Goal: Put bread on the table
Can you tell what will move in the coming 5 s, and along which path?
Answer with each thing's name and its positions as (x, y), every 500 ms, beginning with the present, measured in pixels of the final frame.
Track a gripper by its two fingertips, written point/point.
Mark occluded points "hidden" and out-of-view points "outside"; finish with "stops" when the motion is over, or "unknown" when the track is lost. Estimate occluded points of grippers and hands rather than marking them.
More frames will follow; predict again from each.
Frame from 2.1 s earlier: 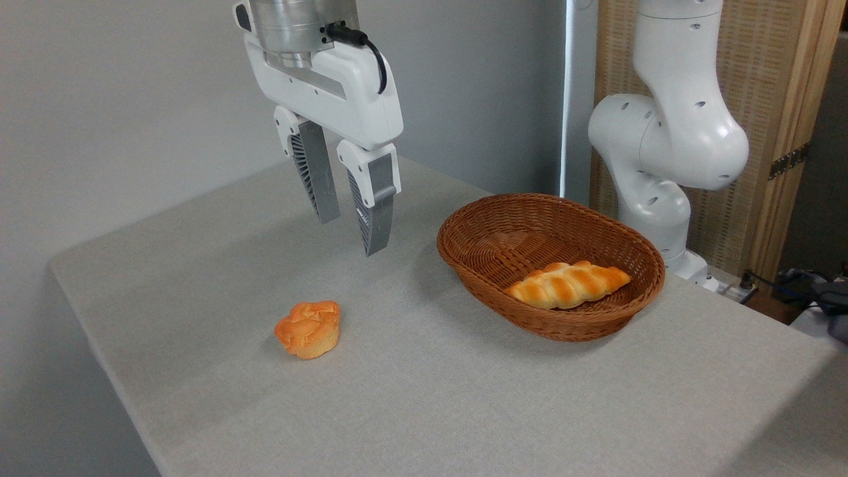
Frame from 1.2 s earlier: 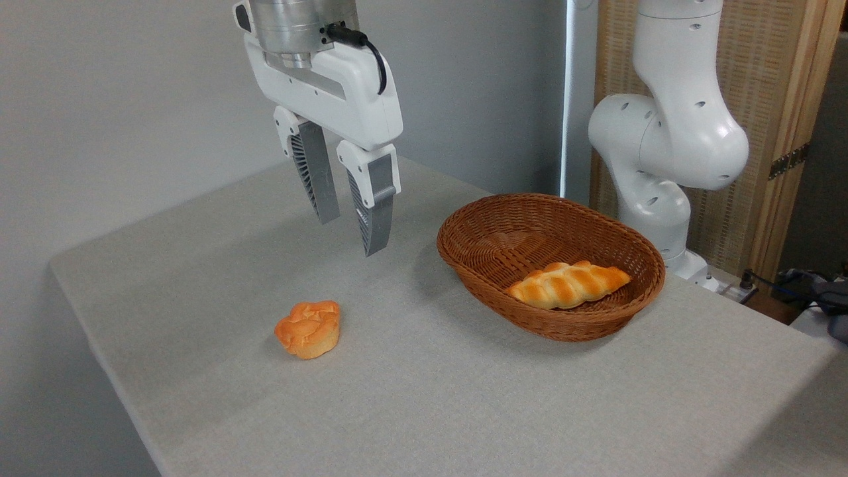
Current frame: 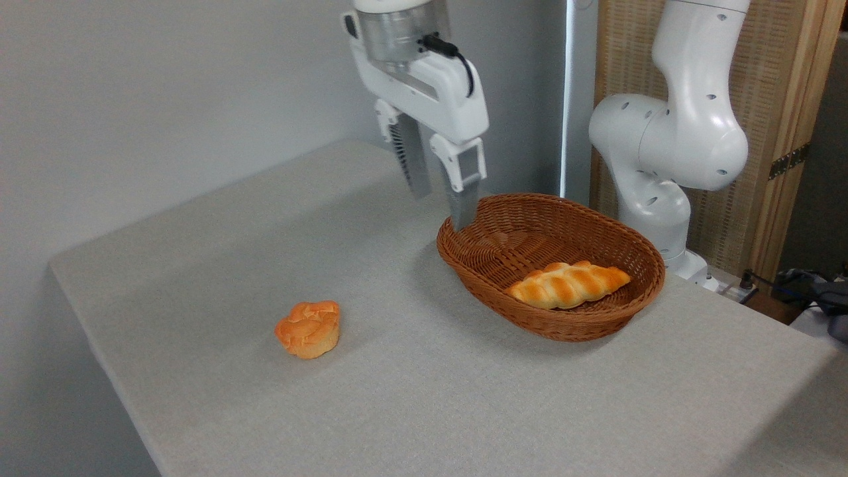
long ridged croissant bread: (567, 285) (567, 285) (567, 285) (567, 285) (567, 285) (567, 284) (567, 284) (567, 285) (565, 279) (550, 251) (485, 237)
robot gripper: (423, 195)/(465, 227) (505, 215)/(536, 246) (542, 231)/(571, 262) (551, 252)/(579, 285) (550, 262)/(578, 295) (549, 269)/(577, 303) (549, 275)/(576, 308) (551, 277)/(573, 306) (555, 274)/(569, 292) (542, 245)/(555, 262) (480, 232)/(492, 249)

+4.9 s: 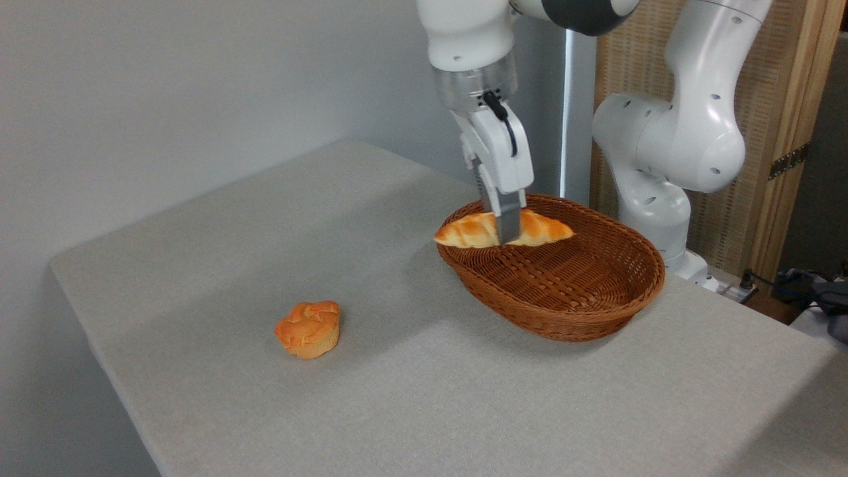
long ridged croissant bread: (504, 229) (411, 269) (354, 321) (353, 361) (358, 403) stops
robot gripper: (498, 224)/(510, 241) (408, 262)/(420, 281) (351, 313)/(363, 334) (344, 319)/(362, 351) (328, 301)/(359, 346) (319, 269)/(359, 310) (329, 223)/(381, 256) (323, 212)/(372, 242) (311, 218)/(359, 247) (304, 221)/(353, 249) (305, 222)/(353, 251)

